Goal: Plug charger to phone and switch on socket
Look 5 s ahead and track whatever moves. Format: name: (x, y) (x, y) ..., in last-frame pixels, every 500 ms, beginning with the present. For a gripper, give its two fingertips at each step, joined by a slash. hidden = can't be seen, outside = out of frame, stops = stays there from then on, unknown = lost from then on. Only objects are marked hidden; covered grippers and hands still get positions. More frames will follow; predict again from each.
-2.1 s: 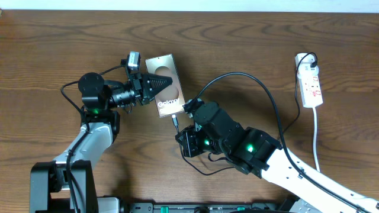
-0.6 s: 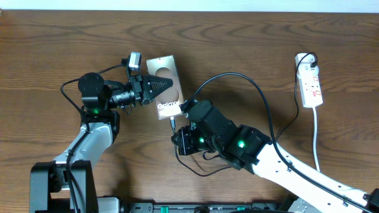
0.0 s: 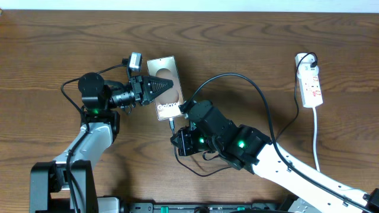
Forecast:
robot's right gripper: (172, 140)/(172, 140) (176, 141)/(176, 141) (178, 147)/(178, 147) (175, 143)/(175, 143) (176, 147)/(176, 147) (176, 145)/(176, 145) (176, 138)/(176, 138) stops

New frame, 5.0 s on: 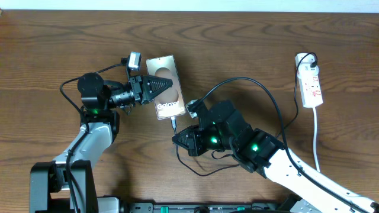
robot's right gripper: (174, 139)/(174, 139) (173, 135)/(173, 135) (173, 135)/(173, 135) (173, 135)/(173, 135) (172, 134)/(172, 134) (169, 134)/(169, 134) (170, 131)/(170, 131) (172, 128)/(175, 127) (166, 151)/(176, 145) (172, 136)/(184, 133) (169, 132)/(176, 130)

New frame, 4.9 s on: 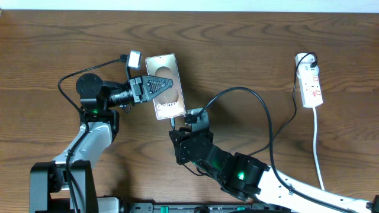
Galaxy smartphone: (165, 86) (165, 87) (163, 83) (171, 89) (179, 92) (198, 96) (214, 104) (220, 108) (220, 110) stops
black charger cable: (256, 151) (257, 152) (258, 153) (260, 153) (266, 154) (280, 159) (290, 167) (294, 173) stops
robot's left gripper: (172, 82)/(172, 82) (172, 83)/(172, 83) (170, 80)/(170, 80) (179, 87)/(179, 87) (186, 88)/(186, 87) (207, 96)/(208, 95) (227, 103)/(228, 103) (228, 106)/(229, 106) (224, 111)/(230, 109) (222, 112)/(233, 109) (222, 113)/(235, 111)
robot's right gripper: (170, 132)/(178, 130) (170, 128)/(171, 128) (169, 123)/(169, 123) (167, 125)/(174, 122) (204, 135)/(223, 127) (252, 130)/(278, 126) (252, 132)/(280, 128) (252, 133)/(280, 129) (252, 132)/(280, 129) (253, 136)/(282, 133) (251, 139)/(280, 136)

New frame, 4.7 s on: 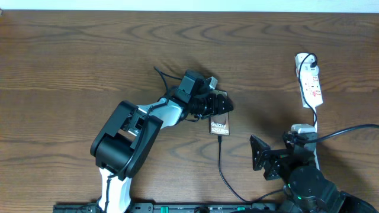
robot's left gripper: (223, 112)/(234, 109) (222, 113)/(235, 112) (220, 114)/(236, 113) (217, 114)/(235, 113) (212, 113)/(231, 111) (211, 113)/(232, 115) (173, 120)/(196, 121) (123, 99)/(155, 94) (83, 117)/(115, 112) (59, 139)/(91, 129) (39, 202)/(70, 186)
robot's right gripper: (252, 137)/(281, 134) (251, 139)/(280, 136) (251, 139)/(279, 138) (250, 138)/(278, 138) (242, 137)/(271, 137) (237, 134)/(266, 134) (233, 137)/(264, 137) (291, 119)/(291, 119) (338, 115)/(338, 115) (338, 88)/(338, 88) (327, 76)/(327, 76)

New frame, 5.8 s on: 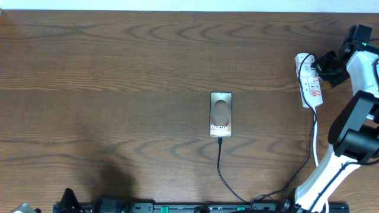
robot's left gripper: (38, 208)/(69, 190) (37, 210)/(68, 190) outside/(61, 209) outside/(60, 211) outside/(60, 211) outside/(59, 212) outside/(59, 212) outside/(45, 205) (54, 149)/(72, 131) (82, 132)/(104, 119) (87, 132)/(111, 121)
robot's right gripper: (319, 74)/(319, 74) (320, 79)/(320, 79) (336, 69)/(336, 69) (319, 75)/(319, 75) (316, 78)/(316, 78) (321, 90)/(321, 90) outside outside outside outside outside

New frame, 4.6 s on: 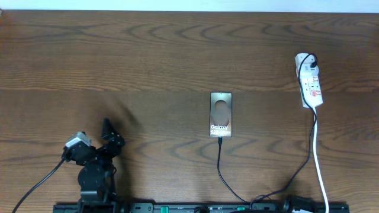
robot's left gripper: (84, 132)/(106, 120) (88, 132)/(111, 121) (90, 134)/(113, 123) (78, 132)/(102, 120) (79, 132)/(102, 120) (79, 132)/(102, 120) (81, 129)/(108, 121) (87, 126)/(115, 122) stops
robot's right gripper: outside outside outside outside outside outside outside outside outside outside (363, 140)/outside

